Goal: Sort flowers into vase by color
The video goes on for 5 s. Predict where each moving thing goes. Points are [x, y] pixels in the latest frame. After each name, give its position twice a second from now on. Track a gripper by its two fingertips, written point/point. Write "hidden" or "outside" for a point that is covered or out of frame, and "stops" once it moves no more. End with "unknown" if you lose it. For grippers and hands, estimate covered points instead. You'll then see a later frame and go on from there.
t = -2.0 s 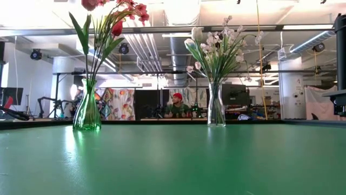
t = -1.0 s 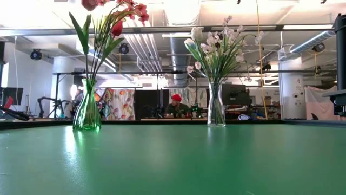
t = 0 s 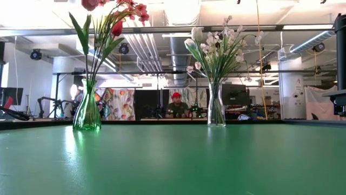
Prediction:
pink blossom flower stem: hidden hidden [66, 15] [69, 18] [75, 24] [81, 29] [82, 33] [82, 37] [83, 40] [83, 41] [80, 41]
robot's left gripper: outside outside outside outside [91, 8]/[91, 8] [92, 9]/[92, 9] [91, 11]/[91, 11] [93, 20]/[93, 20] [96, 25]/[96, 25] [98, 27]/[98, 27] [95, 30]/[100, 25]

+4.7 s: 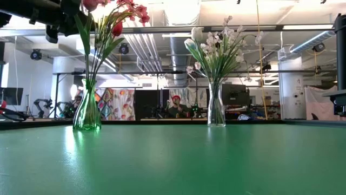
pink blossom flower stem: [83, 42] [77, 41] [71, 39] [66, 37] [64, 36] stops
robot's left gripper: [97, 28]/[98, 26] [94, 34]/[101, 26] [88, 42]/[96, 33] [76, 41]/[81, 27] [64, 41]/[67, 26] [38, 42]/[36, 21] [35, 32]/[23, 7] [38, 36]/[23, 13] [47, 44]/[36, 25] [52, 44]/[45, 27] [52, 45]/[47, 31]

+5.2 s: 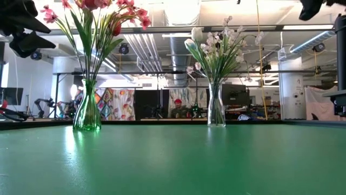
robot's left gripper: [54, 45]/[49, 33] [55, 48]/[51, 34] [61, 68]/[57, 57] [60, 37]/[42, 23] [63, 59]/[42, 53] [61, 65]/[40, 62] [61, 65]/[40, 62] [61, 62]/[40, 59] stops
robot's right gripper: outside [287, 1]/[276, 13] outside/[276, 12] [284, 7]/[274, 17] [283, 9]/[274, 20] [283, 19]/[273, 27] stops

